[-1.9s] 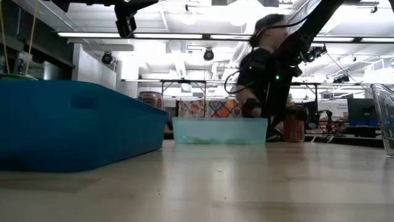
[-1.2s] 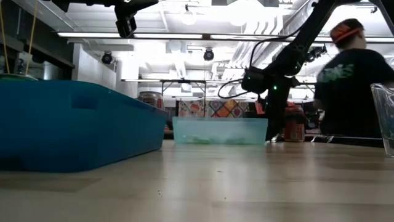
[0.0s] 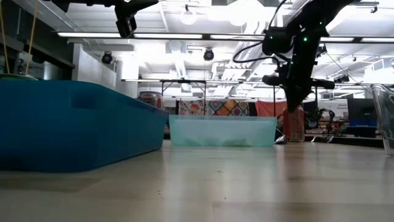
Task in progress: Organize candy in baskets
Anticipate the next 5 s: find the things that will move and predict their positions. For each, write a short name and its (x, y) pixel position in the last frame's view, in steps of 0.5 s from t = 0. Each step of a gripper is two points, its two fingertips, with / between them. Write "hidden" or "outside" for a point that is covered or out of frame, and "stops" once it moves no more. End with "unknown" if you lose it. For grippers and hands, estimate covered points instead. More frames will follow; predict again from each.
silver-wrapped candy: (279, 139) (279, 139) (283, 127) (288, 107) hidden hidden hidden hidden hidden hidden hidden
robot's left gripper: outside outside outside (158, 4)/outside (159, 10)/outside (159, 10)/outside (159, 10)/outside outside outside outside (148, 12)/(151, 1)
robot's right gripper: (290, 112)/(290, 112) (275, 127)/(288, 129) (286, 140)/(289, 140) (299, 73)/(300, 74) outside outside outside (305, 2)/(309, 13) (251, 65)/(257, 70) (275, 62)/(280, 62) (297, 80)/(302, 80)

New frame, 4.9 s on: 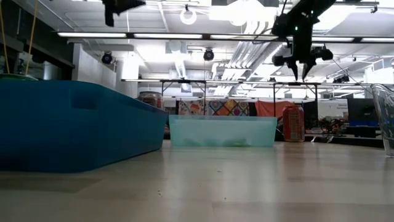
orange soda can: (294, 123) (294, 123) (294, 123) (294, 123) (294, 123) (294, 123) (293, 123) (289, 125) (279, 132) (275, 132) (275, 132)
robot's left gripper: (145, 1)/outside (153, 41)/(157, 33) (151, 50)/(155, 42) stops
robot's right gripper: (297, 80)/(302, 79) (300, 87)/(305, 88) (327, 77)/(333, 76) (331, 111)/(337, 111) (324, 125)/(328, 127) (308, 120)/(308, 120) (314, 131)/(314, 131) (323, 132)/(323, 132) (316, 132)/(316, 132) stops

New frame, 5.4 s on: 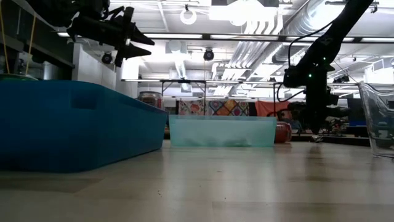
clear plastic bin: (380, 120) (376, 121) (371, 121) (363, 120) (352, 121) (350, 121) (350, 121) (350, 121) (346, 121) (343, 122) (343, 122)
silver-wrapped candy: hidden hidden hidden hidden (379, 144) (378, 144) (378, 144) (377, 144) (369, 144) (360, 143) (360, 143)
silver-wrapped candy: (318, 138) (318, 138) (318, 138) (318, 138) (318, 138) (317, 138) (317, 138) (317, 138) (311, 138) (305, 138) (305, 138)
robot's left gripper: (152, 52)/(154, 44) (151, 53)/(154, 45) (151, 54)/(154, 46) (150, 55)/(153, 48) (150, 55)/(153, 48) (150, 56)/(153, 49) (151, 62)/(154, 55) (151, 63)/(155, 57) (149, 68)/(153, 62) stops
robot's right gripper: (316, 134)/(316, 134) (323, 132)/(323, 132) (322, 132)/(322, 132) (314, 134)/(314, 134) (314, 130)/(314, 130) (308, 116)/(308, 116) (313, 129)/(313, 129) (316, 127)/(316, 127) (316, 132)/(316, 132) (314, 127)/(314, 127) (325, 133)/(325, 133)

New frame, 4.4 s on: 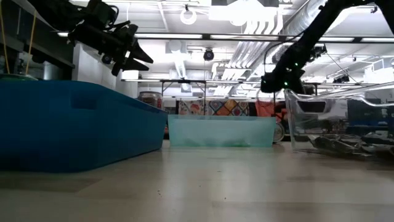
silver-wrapped candy: (305, 138) (305, 138) (304, 138) (302, 138) (300, 138) (298, 138) (298, 138) (297, 138) (286, 97) (297, 38) (346, 52)
robot's left gripper: (149, 68)/(153, 62) (149, 68)/(153, 62) (149, 69)/(152, 63) (148, 71)/(151, 65) (148, 71)/(151, 65) (148, 71)/(151, 65) (148, 71)/(151, 65) (148, 71)/(151, 65) (155, 50)/(157, 40) (166, 35)/(167, 23) (173, 20)/(174, 6)
robot's right gripper: (308, 125)/(308, 125) (329, 134)/(329, 134) (318, 144)/(318, 144) (304, 127)/(304, 127) (299, 137)/(299, 137) (300, 130)/(300, 130) (300, 134)/(307, 134) (305, 137)/(308, 137) (285, 94)/(285, 94) (304, 36)/(305, 37) (343, 52)/(346, 56)

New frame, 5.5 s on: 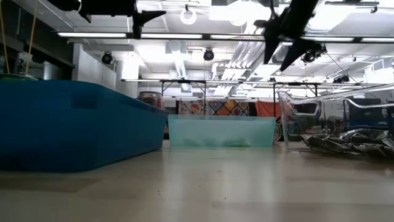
orange soda can: (269, 132) (269, 132) (269, 132) (269, 132) (269, 132) (273, 132) (272, 132) (266, 128) (253, 94) (236, 57) (222, 35)
robot's left gripper: (166, 10)/outside (158, 18)/(156, 6) (158, 21)/(158, 10) (158, 23)/(158, 12) (158, 23)/(158, 12) (158, 23)/(158, 12) (158, 23)/(158, 12) (158, 24)/(158, 13) (164, 27)/(165, 17) (189, 35)/(190, 31) (189, 33)/(193, 26)
robot's right gripper: (266, 65)/(282, 71) (251, 91)/(266, 97) (249, 106)/(264, 110) (256, 115)/(276, 117) (249, 120)/(271, 124) (263, 132)/(286, 133) (270, 137)/(289, 135) (270, 137)/(282, 135) (266, 105)/(275, 105) (240, 61)/(247, 69) (228, 46)/(234, 55)

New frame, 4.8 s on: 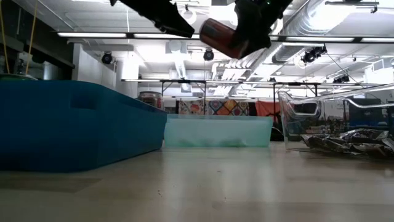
orange soda can: (224, 39) (219, 32) (218, 30) (215, 24) (214, 25) (204, 17) (194, 8) (187, 1) (188, 0) (199, 4) (254, 34)
robot's left gripper: (192, 35)/(193, 31) (193, 27)/(196, 17) (200, 32)/(205, 27) (209, 23)/(208, 11) (212, 20)/(212, 10) (181, 26)/(184, 18) (170, 4)/outside outside outside (183, 7)/outside (145, 23)/(150, 4)
robot's right gripper: (231, 50)/(237, 58) (224, 43)/(231, 52) (225, 41)/(230, 50) (224, 36)/(227, 47) (223, 37)/(226, 48) (231, 28)/(236, 35) outside/(205, 10) outside/(201, 4) outside outside (263, 26)/(271, 37)

